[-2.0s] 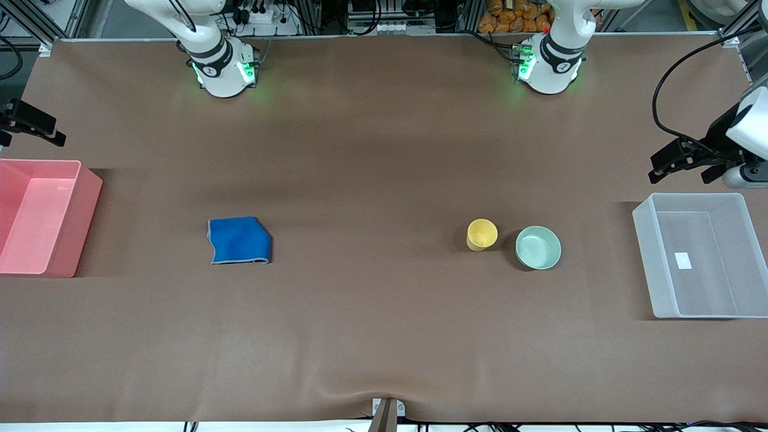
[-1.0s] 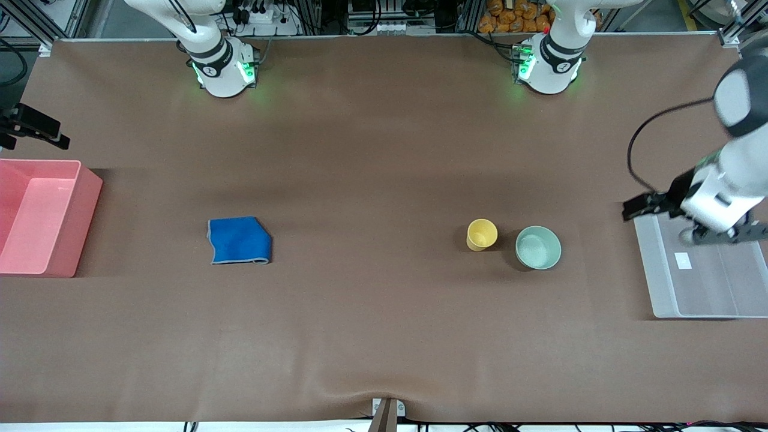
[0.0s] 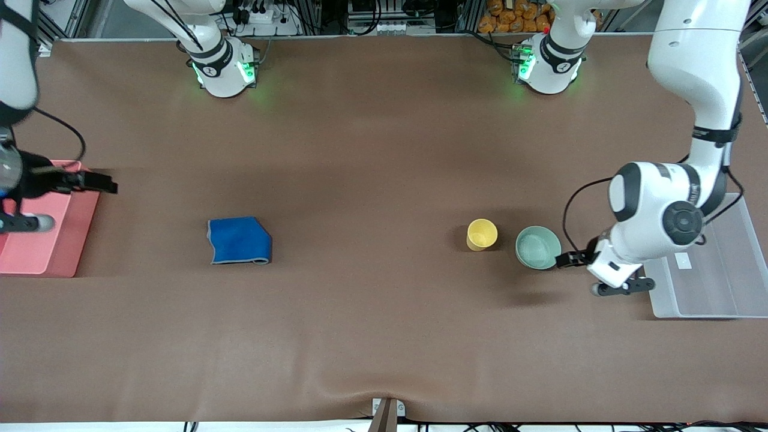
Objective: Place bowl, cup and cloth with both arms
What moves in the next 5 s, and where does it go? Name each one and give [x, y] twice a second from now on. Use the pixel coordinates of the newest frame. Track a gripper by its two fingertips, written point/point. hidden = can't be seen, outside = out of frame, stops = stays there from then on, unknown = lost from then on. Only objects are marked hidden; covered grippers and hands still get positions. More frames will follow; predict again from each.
mint green bowl: [538, 247] [538, 247] [538, 247] [548, 253] [559, 260] [617, 246] [678, 230] [704, 228] [695, 236] [683, 238] [678, 238]
robot's left gripper: [559, 265]/[591, 261] [542, 254]/[573, 251] [544, 252]/[567, 249] [553, 253]/[556, 253] [577, 258]/[578, 258] [639, 246]/[640, 246] [714, 227]/[715, 227] [731, 227]/[732, 227] [713, 237]/[714, 237] [696, 238]/[697, 238] [692, 242]/[705, 242]
robot's right gripper: [74, 191]/[116, 189] [112, 221]/[151, 219] [146, 232]/[183, 226] [170, 241]/[203, 229] [189, 244]/[218, 230] [201, 248]/[229, 231] [213, 246]/[239, 229] [220, 243]/[245, 227] [231, 239]/[239, 233] [233, 236]/[235, 235] [223, 233]/[225, 232]

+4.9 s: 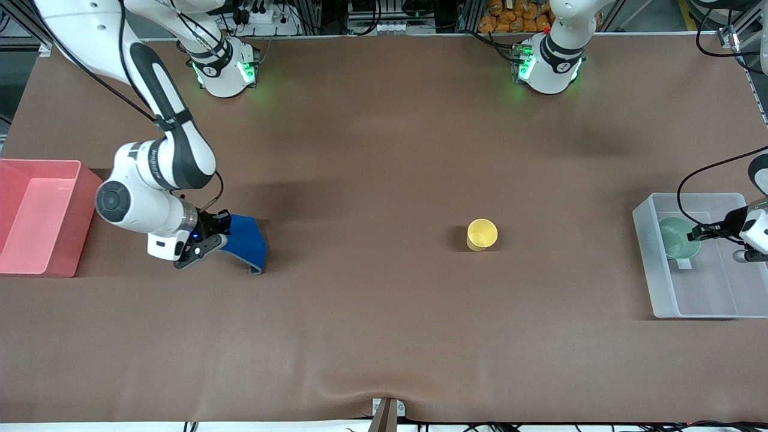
yellow cup: [481, 235] [481, 235] [481, 235] [481, 235] [481, 235] [481, 235] [481, 235] [481, 235] [518, 240] [555, 244] [613, 247]
blue cloth: [244, 241] [218, 246] [192, 250] [152, 250] [92, 236] [28, 218] [8, 210] [2, 205] [18, 205] [33, 204] [44, 207]
robot's left gripper: [689, 239]/[697, 239] [715, 250]/[749, 251] [678, 265]/[713, 262] [607, 260]/[641, 253] [543, 237]/[577, 231] [505, 228]/[539, 222] [493, 225]/[525, 219] [488, 233]/[516, 227] [497, 236]/[503, 234] [527, 243]/[529, 243] [632, 243]/[634, 243]
robot's right gripper: [226, 233]/[228, 232] [213, 240]/[215, 238] [195, 249]/[197, 247] [133, 240]/[135, 239] [73, 223]/[76, 222] outside/[3, 204] outside outside outside [25, 198]/[27, 198] [40, 204]/[42, 203]

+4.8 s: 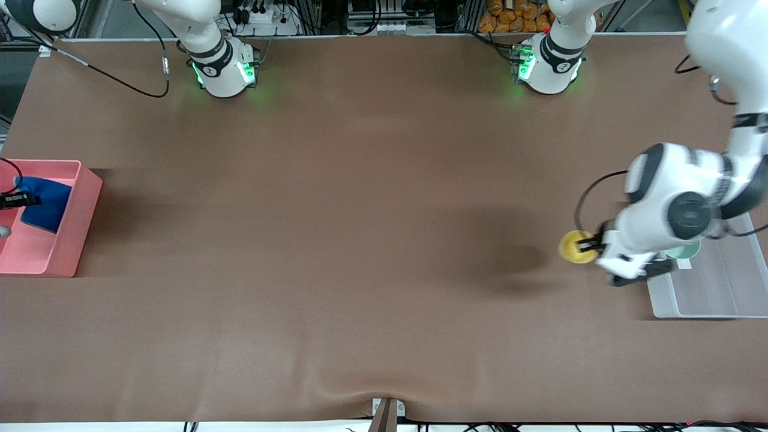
yellow cup: [578, 247] [671, 248] [722, 257] [708, 276] [700, 280] stops
blue cloth: [43, 204] [45, 211] [48, 217] stops
robot's left gripper: [587, 245]/[589, 244] [698, 242]/[700, 242] [741, 263]/[743, 263] [721, 279]/[723, 279] [711, 282]/[715, 282] [709, 283]/[739, 284] [727, 276]/[767, 275] [667, 274]/[711, 273] [643, 273]/[687, 269] [664, 239]/[713, 235] [681, 174]/[734, 173]
robot's right gripper: [35, 201]/[37, 201] [43, 212]/[45, 212] [47, 219]/[49, 219] [51, 223]/[53, 222] [20, 226]/[42, 217] outside/[14, 208] [7, 215]/[53, 206] [59, 186]/[105, 185] [52, 145]/[95, 150] [38, 134]/[80, 143] [32, 132]/[76, 141]

